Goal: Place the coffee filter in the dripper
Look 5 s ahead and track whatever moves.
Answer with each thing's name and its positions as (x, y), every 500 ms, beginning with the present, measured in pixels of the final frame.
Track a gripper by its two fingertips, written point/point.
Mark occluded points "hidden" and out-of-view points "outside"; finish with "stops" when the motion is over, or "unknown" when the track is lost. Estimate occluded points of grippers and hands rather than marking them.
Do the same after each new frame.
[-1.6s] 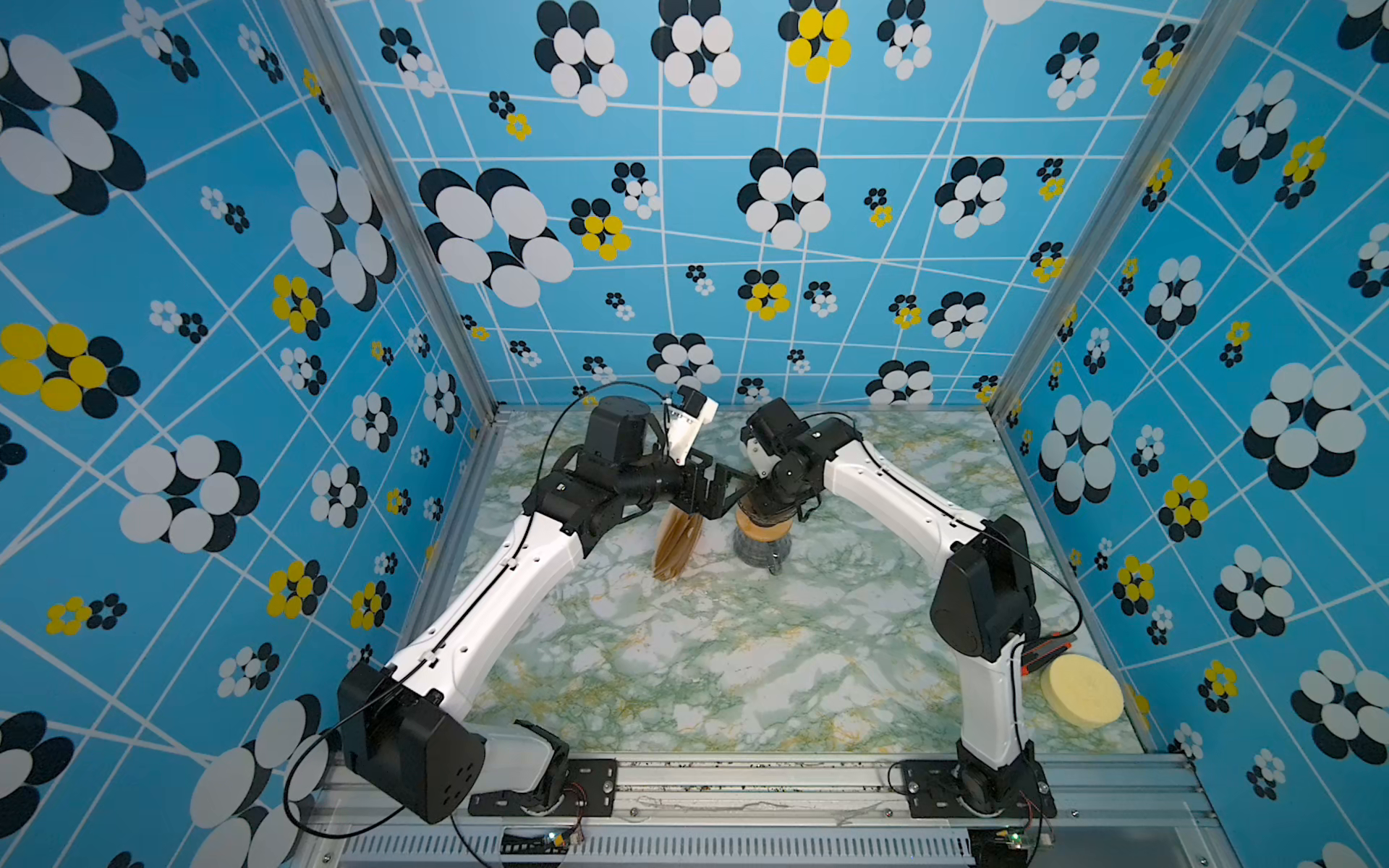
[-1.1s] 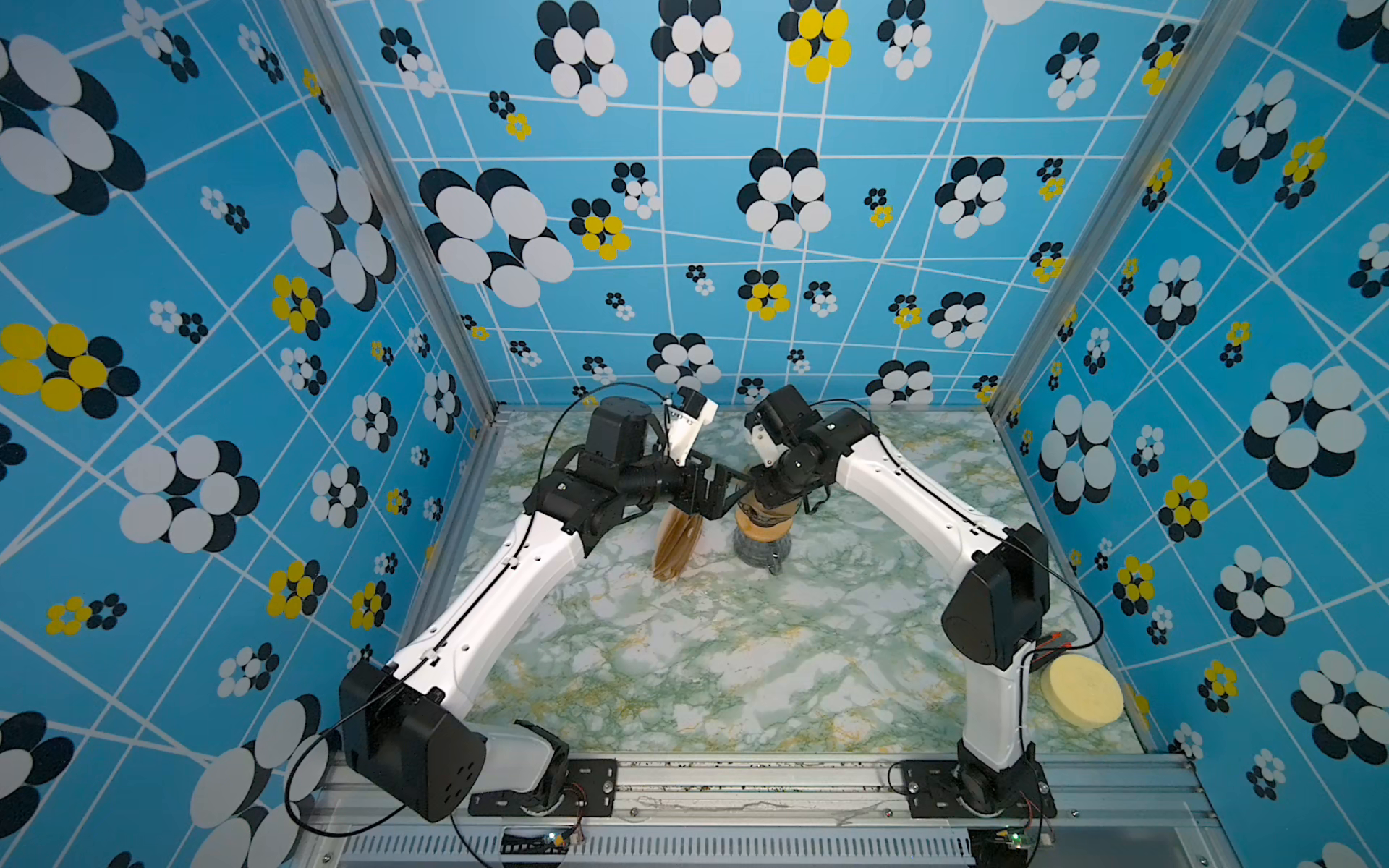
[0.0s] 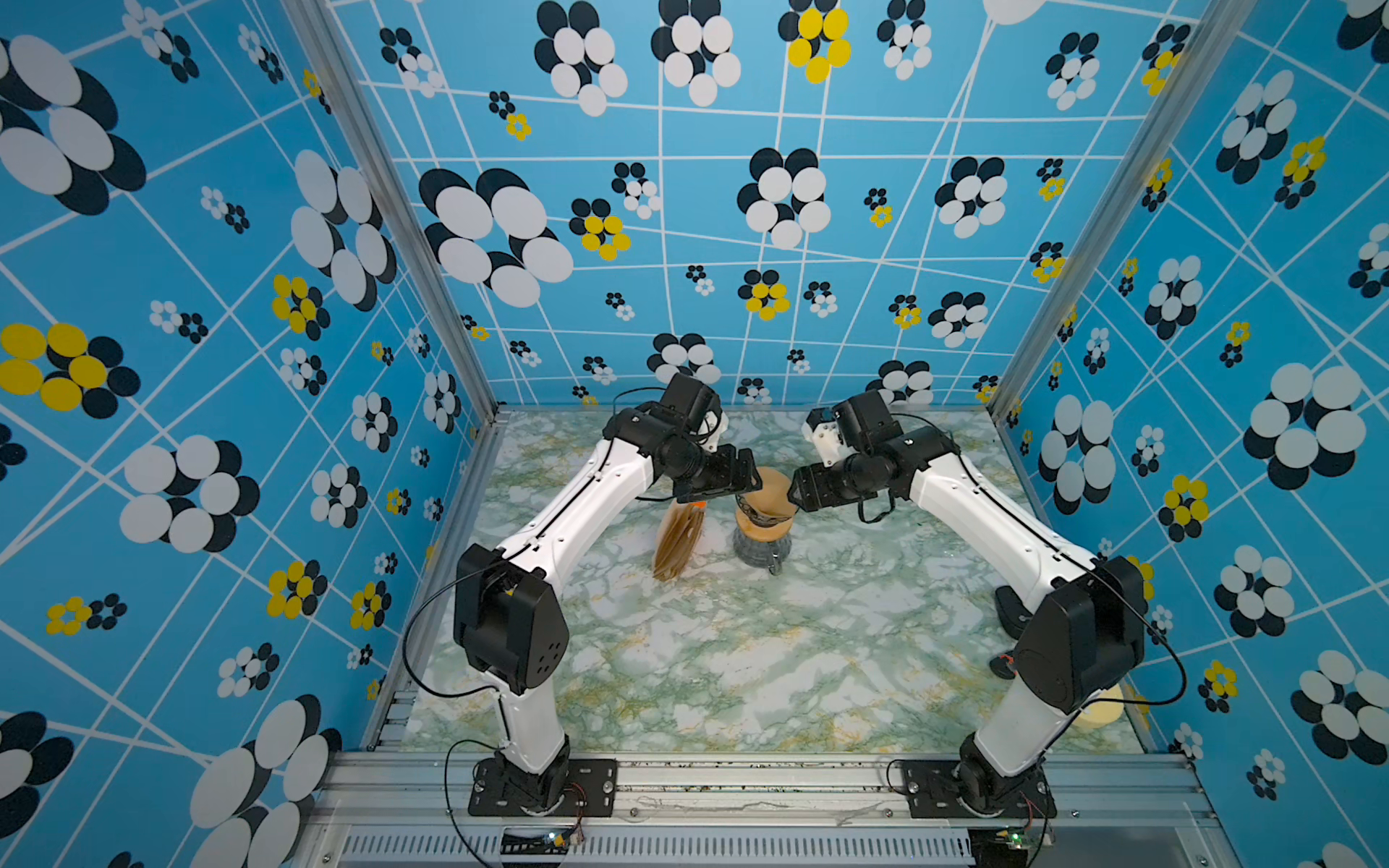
robot's left gripper: (717, 494)/(760, 485) (733, 491)/(762, 482) (732, 493)/(756, 485) (730, 494)/(747, 487) (732, 497)/(748, 491) (735, 498)/(748, 493) (734, 495)/(751, 489) (737, 482)/(755, 477) (736, 486)/(754, 483) (742, 489)/(756, 487) (747, 494)/(758, 493)
robot's right gripper: (790, 497)/(823, 490) (780, 484)/(806, 479) (777, 487)/(799, 484) (780, 488)/(797, 485) (781, 493)/(798, 490) (780, 496)/(795, 493) (769, 502)/(795, 496) (764, 489)/(791, 483) (764, 495)/(790, 490) (764, 500)/(790, 495) (768, 508)/(794, 502)

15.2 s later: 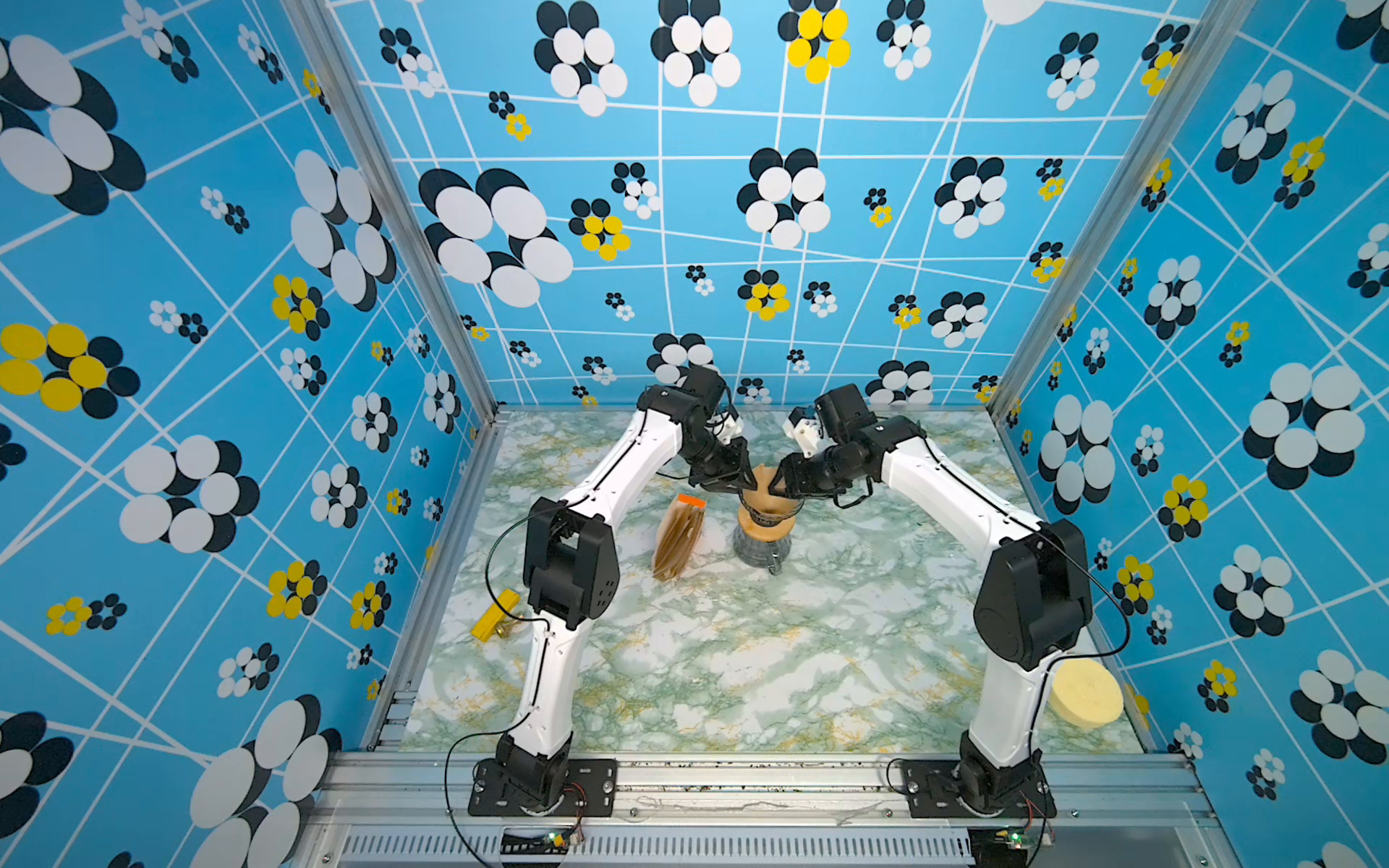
robot's left gripper: (744, 490)/(757, 487) (741, 492)/(756, 488) (743, 493)/(755, 490) (735, 491)/(760, 484) (702, 458)/(748, 448) (627, 490)/(673, 482) (560, 522)/(613, 512) (548, 521)/(603, 519) (561, 518)/(613, 521) stops
robot's right gripper: (770, 490)/(790, 491) (771, 488)/(791, 488) (772, 489)/(791, 489) (774, 485)/(797, 485) (789, 476)/(819, 473) (817, 499)/(866, 490) (856, 513)/(913, 510) (881, 515)/(940, 518) (901, 509)/(958, 517) (911, 506)/(967, 513) (911, 523)/(964, 531)

